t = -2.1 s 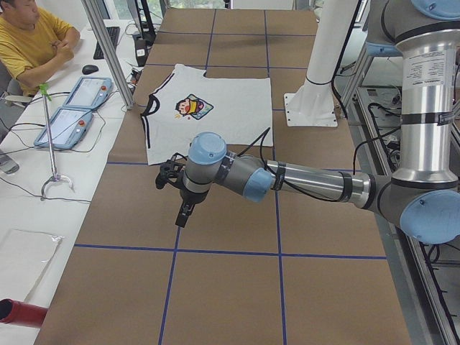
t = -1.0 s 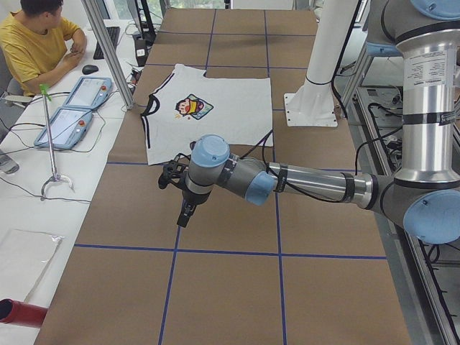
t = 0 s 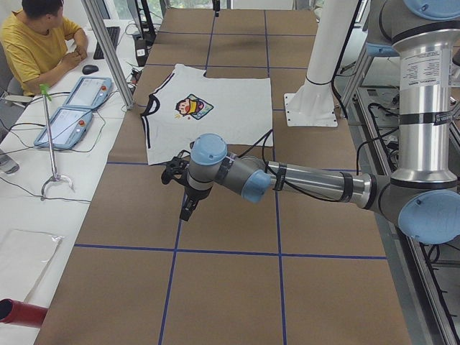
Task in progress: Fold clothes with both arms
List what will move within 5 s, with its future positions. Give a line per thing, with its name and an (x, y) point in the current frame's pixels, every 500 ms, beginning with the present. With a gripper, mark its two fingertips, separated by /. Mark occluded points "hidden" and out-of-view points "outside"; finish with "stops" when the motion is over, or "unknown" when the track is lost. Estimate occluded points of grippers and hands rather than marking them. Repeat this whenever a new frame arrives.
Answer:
robot's right gripper: (215, 20)/(212, 14) (197, 37)/(195, 31) (186, 53)/(187, 47) (179, 63)/(181, 57) (173, 65)/(177, 61) (173, 66)/(177, 62) (174, 67)/(178, 64) (175, 67)/(178, 64) (176, 65)/(176, 65) (177, 64)/(177, 64) (177, 77)/(177, 77)

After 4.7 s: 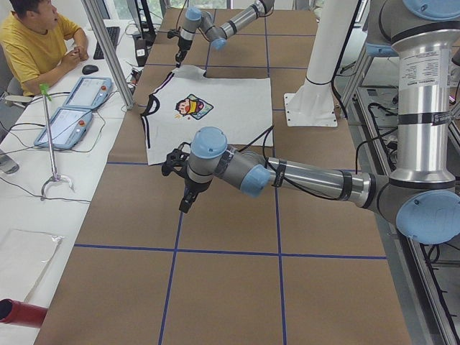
robot's left gripper: (185, 209)/(198, 188) (186, 207)/(199, 186) (186, 205)/(199, 184) (182, 199)/(193, 178) (170, 181)/(179, 162) (166, 172)/(170, 154) (157, 167)/(159, 151) (152, 165)/(153, 151) (151, 164)/(152, 153) (151, 166)/(151, 157) (151, 162)/(151, 162)
robot's right gripper: (178, 68)/(178, 68) (173, 83)/(173, 83) (169, 88)/(170, 88) (167, 88)/(173, 82) (181, 77)/(186, 72) (193, 59)/(198, 56) (195, 44)/(199, 42) stops

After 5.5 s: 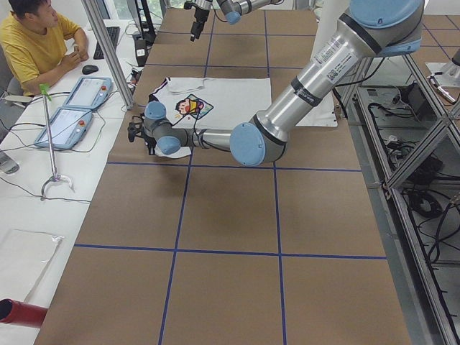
robot's left gripper: (154, 140)/(154, 140) (163, 126)/(163, 126) (157, 125)/(157, 124) (156, 124)/(155, 120) (171, 116)/(171, 106) (193, 110)/(192, 98) (198, 111)/(197, 98) (199, 115)/(198, 102) stops
robot's right gripper: (193, 42)/(197, 40) (193, 42)/(198, 40) (194, 42)/(199, 40) (194, 42)/(199, 39) (208, 46)/(214, 45) (229, 61)/(236, 58) (251, 72)/(259, 67) (260, 78)/(268, 74) (265, 83)/(272, 77) stops

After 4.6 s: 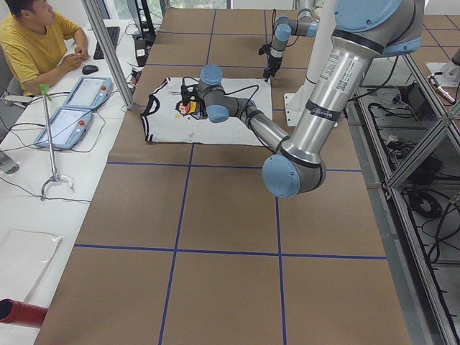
robot's left gripper: (201, 117)/(199, 104) (201, 117)/(199, 104) (201, 117)/(199, 104) (210, 114)/(207, 101) (240, 122)/(236, 110) (261, 138)/(255, 127) (268, 143)/(262, 133) (269, 147)/(263, 138) (271, 148)/(266, 140) (271, 146)/(269, 143) (271, 138)/(271, 138)

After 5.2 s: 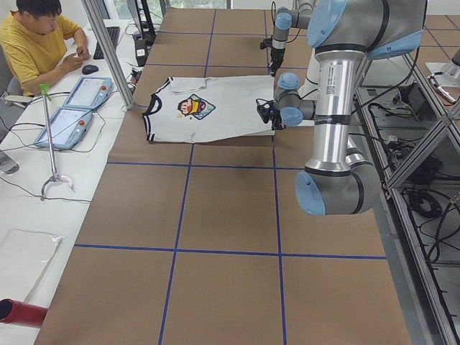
white printed T-shirt: (211, 109) (215, 107) (214, 108) (214, 108) (209, 108) (203, 108) (200, 108) (198, 109) stops
robot's left gripper: (273, 129)/(273, 129) (282, 115)/(282, 115) (287, 107)/(287, 106) (266, 112)/(266, 111) (228, 121)/(228, 120) (203, 124)/(203, 123) (187, 132)/(187, 131) (177, 134)/(177, 133) (174, 138)/(174, 138) (171, 140)/(171, 139) (166, 143)/(166, 137)
robot's right gripper: (273, 77)/(273, 77) (282, 73)/(282, 73) (282, 65)/(282, 65) (264, 60)/(264, 60) (237, 61)/(237, 61) (215, 62)/(215, 62) (198, 66)/(198, 65) (189, 70)/(189, 70) (186, 72)/(186, 72) (185, 73)/(185, 72) (183, 73)/(189, 71)

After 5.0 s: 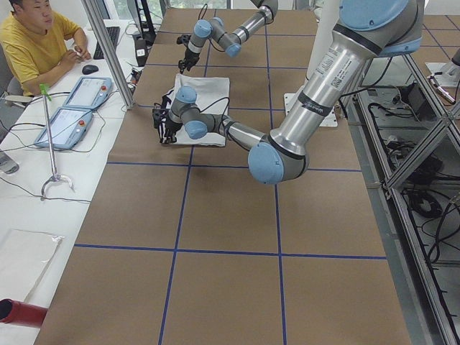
white printed T-shirt: (195, 111) (195, 111) (195, 111) (195, 111) (196, 111) (196, 110) (197, 110) (212, 105) (234, 98) (246, 95) (252, 94)
robot's left gripper: (167, 143)/(166, 137) (165, 142)/(164, 135) (169, 139)/(168, 132) (169, 138)/(168, 131) (170, 140)/(169, 133) (170, 141)/(169, 134) (170, 141)/(169, 134) (173, 132)/(173, 125) (192, 118)/(190, 108) (215, 114)/(212, 98) (234, 119)/(228, 104)
robot's right gripper: (182, 73)/(188, 71) (200, 73)/(210, 69) (214, 77)/(224, 74) (223, 81)/(231, 77) (227, 81)/(229, 79) (228, 80)/(228, 80) (230, 78)/(230, 78) (244, 71)/(244, 71) (277, 69)/(277, 69) (299, 68)/(299, 68) (293, 64)/(295, 62)

